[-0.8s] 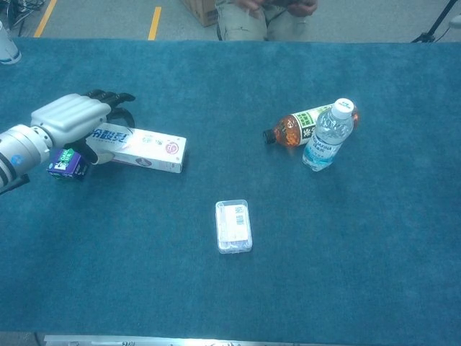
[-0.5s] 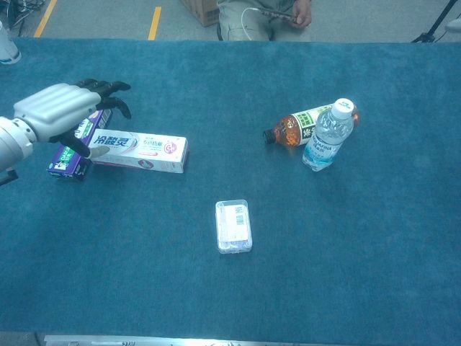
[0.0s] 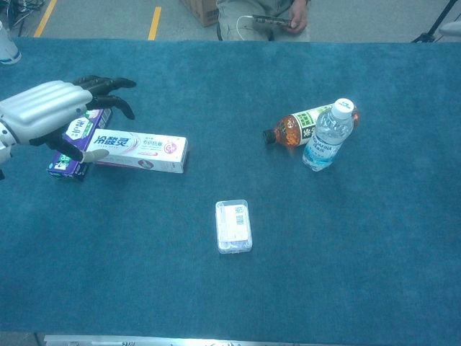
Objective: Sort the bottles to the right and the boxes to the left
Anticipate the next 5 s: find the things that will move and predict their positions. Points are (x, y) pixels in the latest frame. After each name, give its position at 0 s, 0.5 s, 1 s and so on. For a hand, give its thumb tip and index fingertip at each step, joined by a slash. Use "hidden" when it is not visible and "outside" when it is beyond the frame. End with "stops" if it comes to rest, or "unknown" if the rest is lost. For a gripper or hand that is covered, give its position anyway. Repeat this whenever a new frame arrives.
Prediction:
clear plastic box: (233, 226) (233, 226) (233, 226) (233, 226) (233, 226) (234, 226) (229, 223) (196, 207) (151, 194) (133, 189) (133, 189)
five-fingered robot hand: (108, 153)/(133, 119) (120, 189)/(153, 160) (150, 228)/(190, 205) (183, 264)/(230, 228) (208, 265)/(259, 223) (213, 267)/(256, 226) (207, 268)/(249, 229) (175, 247)/(215, 207) (143, 220)/(171, 184) (122, 183)/(144, 149) (52, 122)/(66, 74)

